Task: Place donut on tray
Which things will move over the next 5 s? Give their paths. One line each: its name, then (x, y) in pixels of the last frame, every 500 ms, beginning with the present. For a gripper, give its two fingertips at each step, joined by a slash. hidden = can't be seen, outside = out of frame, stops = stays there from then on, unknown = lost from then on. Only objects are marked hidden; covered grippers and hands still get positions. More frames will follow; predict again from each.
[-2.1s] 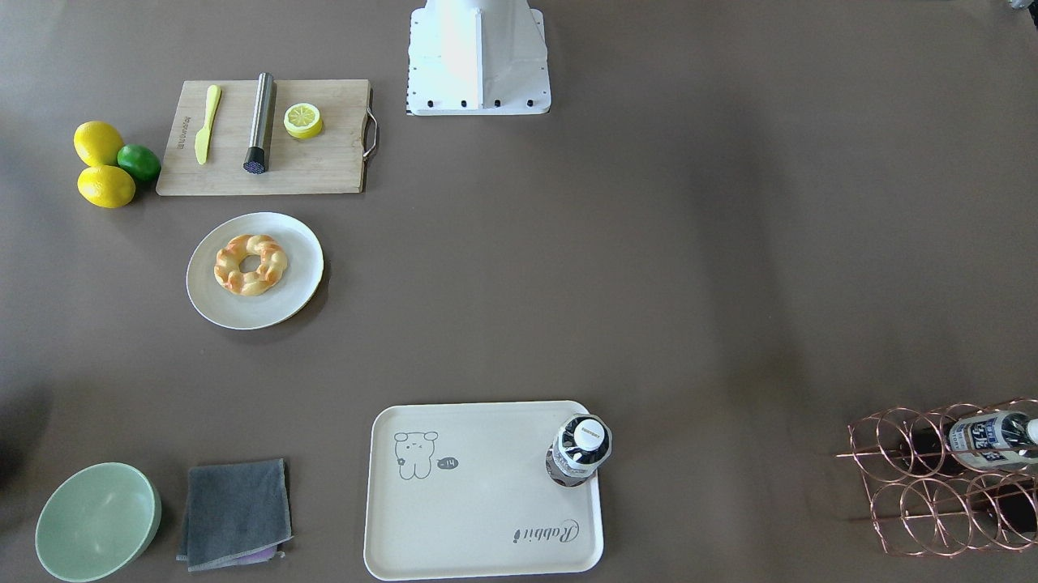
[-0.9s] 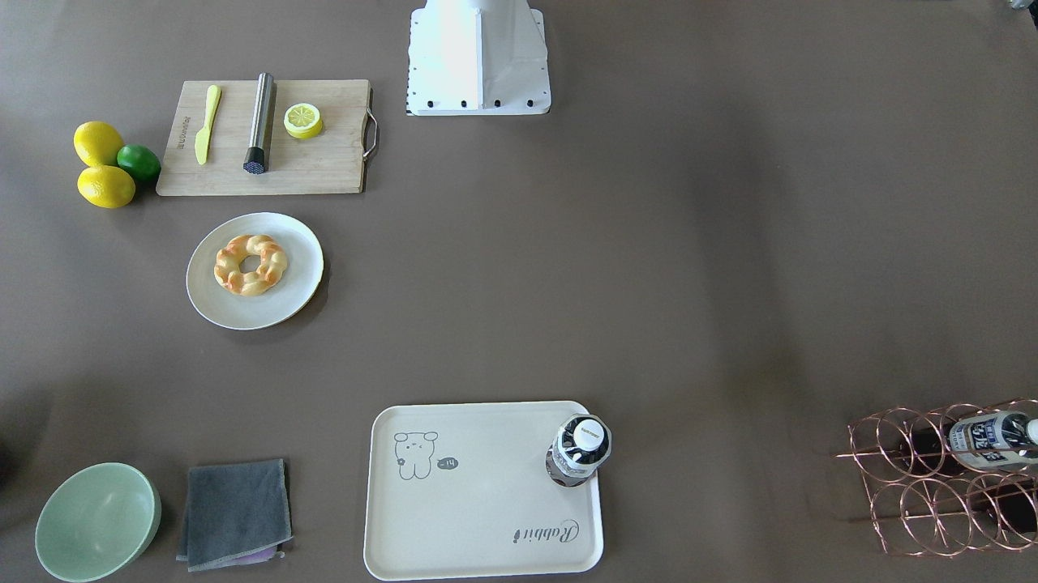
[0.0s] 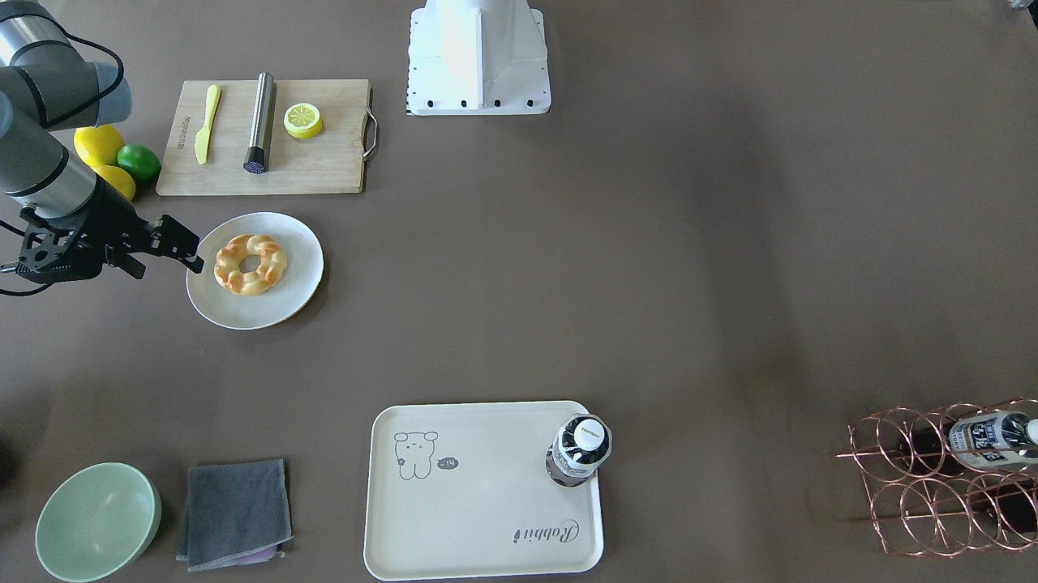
round white plate: (255, 270) (255, 270) (255, 270) (249, 270) (241, 269) (268, 323) (308, 396) (352, 452) (404, 471) (447, 486) (450, 490)
golden braided donut: (250, 264) (250, 264) (250, 264) (246, 262) (240, 258) (268, 307) (308, 374) (352, 426) (404, 446) (446, 462) (449, 466)
black robot gripper: (201, 266)/(191, 270) (200, 272)/(191, 277) (198, 279)/(191, 284) (192, 277)/(186, 282) (183, 269)/(176, 274) (207, 311)/(201, 316) (244, 371)/(238, 376) (290, 415)/(283, 421) (350, 426)/(342, 434) (401, 435)/(391, 446) (412, 440)/(402, 447)

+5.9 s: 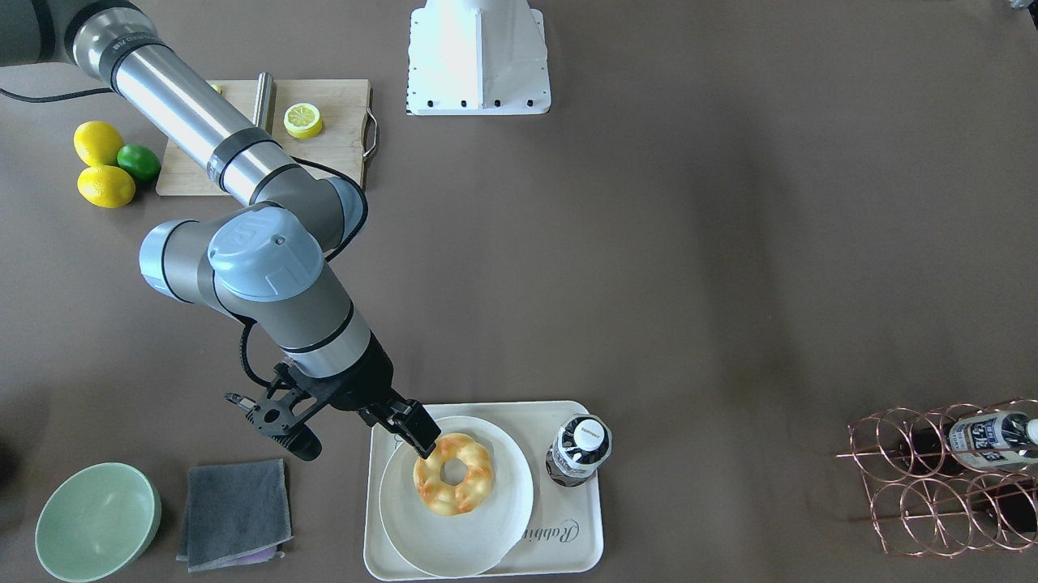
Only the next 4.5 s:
black robot gripper: (431, 449)/(422, 449) (306, 386)/(297, 386) (230, 348)/(222, 348) outside outside outside outside outside outside outside

